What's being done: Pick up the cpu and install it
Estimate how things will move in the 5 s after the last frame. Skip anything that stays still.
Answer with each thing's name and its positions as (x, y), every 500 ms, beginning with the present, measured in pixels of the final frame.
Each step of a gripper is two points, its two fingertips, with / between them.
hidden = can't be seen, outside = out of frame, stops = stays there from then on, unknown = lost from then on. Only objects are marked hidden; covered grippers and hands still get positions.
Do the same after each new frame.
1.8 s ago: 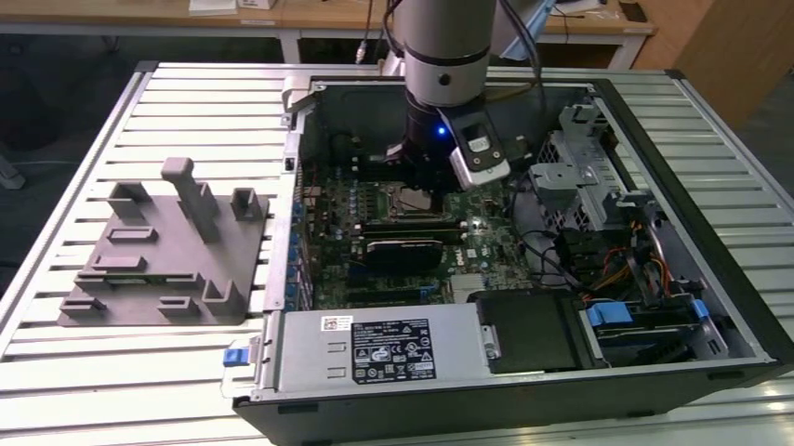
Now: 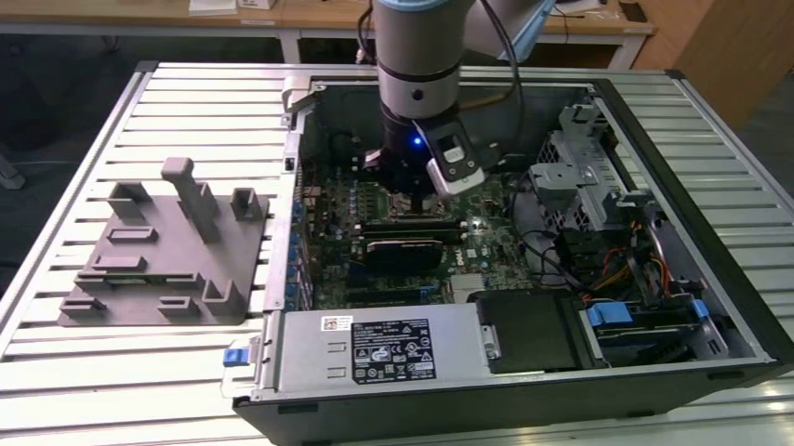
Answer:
gripper: (417, 213)/(417, 213) (414, 214)/(414, 214) (411, 217)/(410, 217) (410, 218)/(409, 218) (408, 218)/(408, 218) (404, 219)/(404, 219) (401, 221)/(401, 221) (399, 224)/(398, 224) (396, 223)/(396, 223) (394, 224)/(394, 224) (390, 225)/(390, 225)

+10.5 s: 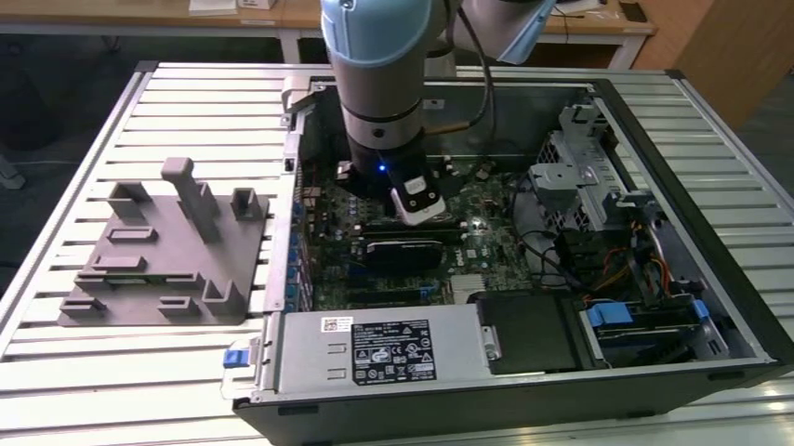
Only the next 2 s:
gripper: (391, 214)/(391, 214) (395, 209)/(394, 209) (399, 203)/(399, 203) (405, 201)/(405, 201) (412, 201)/(412, 201)

